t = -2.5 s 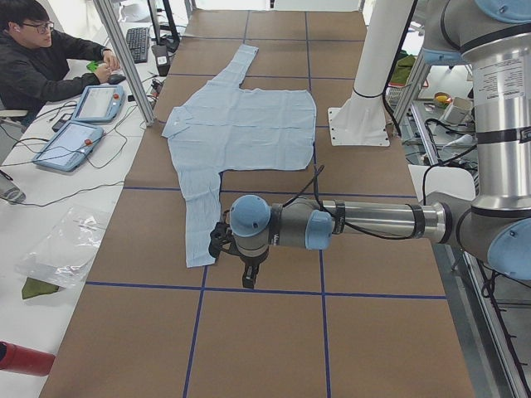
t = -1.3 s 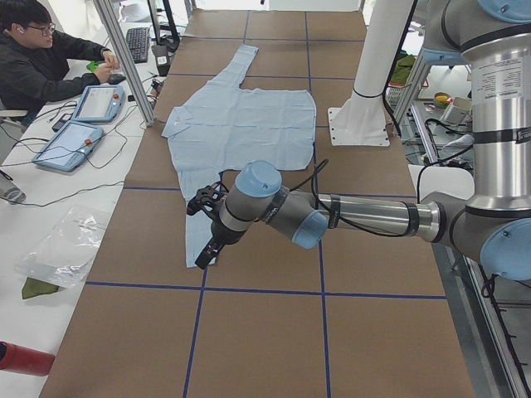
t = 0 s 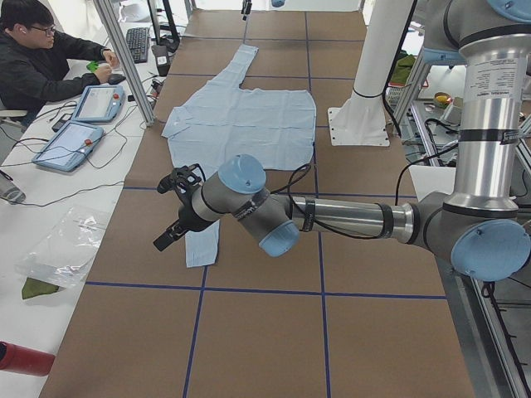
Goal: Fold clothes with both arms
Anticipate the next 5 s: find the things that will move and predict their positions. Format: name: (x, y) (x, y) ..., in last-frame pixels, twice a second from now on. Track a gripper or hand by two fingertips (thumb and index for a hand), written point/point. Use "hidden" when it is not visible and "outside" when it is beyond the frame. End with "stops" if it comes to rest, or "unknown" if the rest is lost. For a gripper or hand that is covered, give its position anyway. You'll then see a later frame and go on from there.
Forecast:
robot's right gripper: (244, 21)/(242, 15) (240, 39)/(238, 33) (243, 45)/(241, 40) (245, 46)/(243, 42) (243, 46)/(243, 44) (243, 46)/(243, 44) (244, 46)/(243, 44) (242, 44)/(242, 44) (235, 40)/(235, 40) (228, 35)/(228, 35) (218, 56)/(218, 56)

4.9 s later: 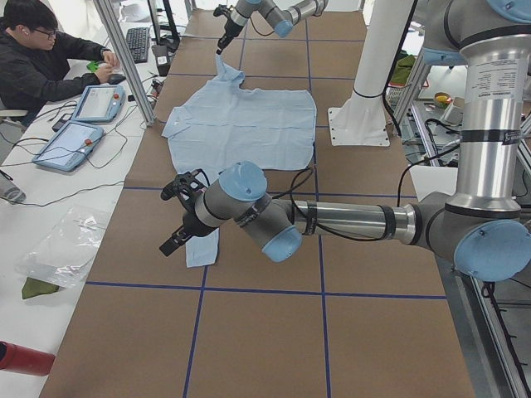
robot's left gripper: (165, 250)/(188, 230) (165, 251)/(188, 231) (165, 252)/(188, 231) (165, 252)/(188, 232) (164, 253)/(187, 232) (168, 246)/(188, 224) (182, 257)/(198, 234) (193, 259)/(202, 237) (202, 259)/(207, 243) (208, 261)/(212, 246) (210, 264)/(214, 249)
robot's right gripper: (218, 54)/(218, 54) (207, 78)/(207, 78) (205, 95)/(205, 95) (209, 110)/(211, 108) (199, 114)/(209, 105) (191, 97)/(200, 88) (194, 63)/(199, 54) (206, 31)/(206, 24) (211, 25)/(211, 18) stops

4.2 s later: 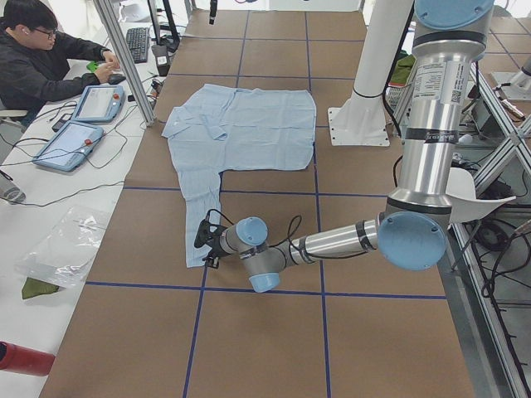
light blue long-sleeved shirt: (232, 144) (232, 144) (233, 144) (233, 143) (233, 142) (236, 137) (238, 134) (239, 131) stops
robot's left gripper: (205, 260)/(209, 245) (209, 263)/(213, 248) (211, 264)/(215, 249) (213, 257)/(214, 255) (215, 233)/(215, 233) (199, 176)/(199, 176) (198, 130)/(199, 129) (209, 103)/(209, 103) (218, 92)/(218, 92) (233, 96)/(234, 96) (239, 99)/(243, 89)

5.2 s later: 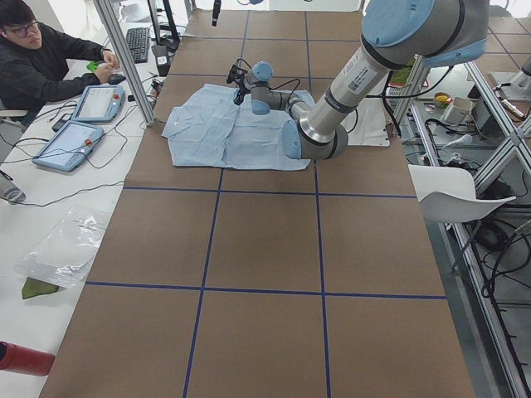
robot's left gripper: (236, 101)/(241, 87) (226, 113)/(234, 98) (240, 128)/(248, 113) (280, 151)/(284, 133) (304, 167)/(305, 150) (306, 169)/(306, 160) (307, 167)/(306, 160) (308, 169)/(308, 162) (308, 171)/(307, 164) (304, 170)/(304, 164) (302, 168)/(302, 163)
robot's right gripper: (214, 26)/(215, 20) (221, 42)/(224, 36) (255, 61)/(258, 55) (287, 72)/(289, 64) (292, 74)/(294, 66) stops

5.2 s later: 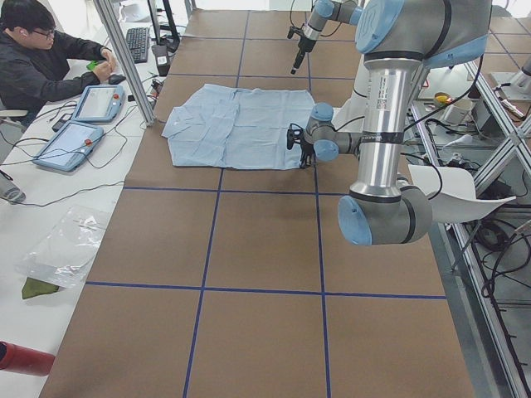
robot's left gripper: (301, 168)/(301, 162) (298, 163)/(298, 163) (295, 163)/(295, 163) (295, 158)/(295, 158) (295, 153)/(295, 153) stops
robot's right gripper: (292, 74)/(294, 67) (292, 74)/(294, 67) (292, 74)/(294, 67) (295, 76)/(296, 70) (299, 80)/(301, 75) (301, 86)/(303, 83) (304, 88)/(305, 86) (306, 90)/(307, 88) (306, 93)/(307, 91) stops

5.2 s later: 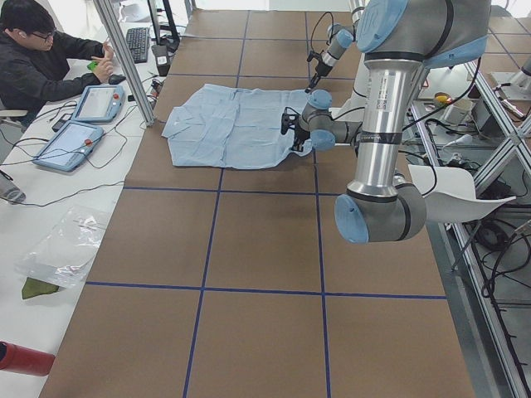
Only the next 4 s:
light blue long-sleeved shirt: (239, 127) (247, 124) (254, 121) (260, 119) (254, 122) (248, 126) (246, 127) stops
human hand on the left: (93, 58)/(108, 52) (93, 58)/(108, 52) (93, 59)/(108, 52) (93, 59)/(109, 51) (93, 59)/(109, 52) (94, 59)/(109, 52) (96, 61)/(109, 57) (99, 64)/(109, 63) (100, 64)/(110, 65)
robot's left gripper: (293, 150)/(293, 149) (296, 137)/(296, 137) (319, 116)/(319, 115) (321, 107)/(321, 107) (276, 120)/(276, 120) (246, 126)/(246, 125) (229, 143)/(229, 142) (221, 157)/(221, 157) (212, 153)/(212, 153)
robot's right gripper: (306, 92)/(306, 92) (306, 83)/(306, 83) (321, 58)/(321, 58) (318, 51)/(318, 51) (293, 56)/(294, 56) (260, 59)/(261, 59) (239, 75)/(239, 75) (234, 81)/(234, 81) (231, 80)/(231, 80)

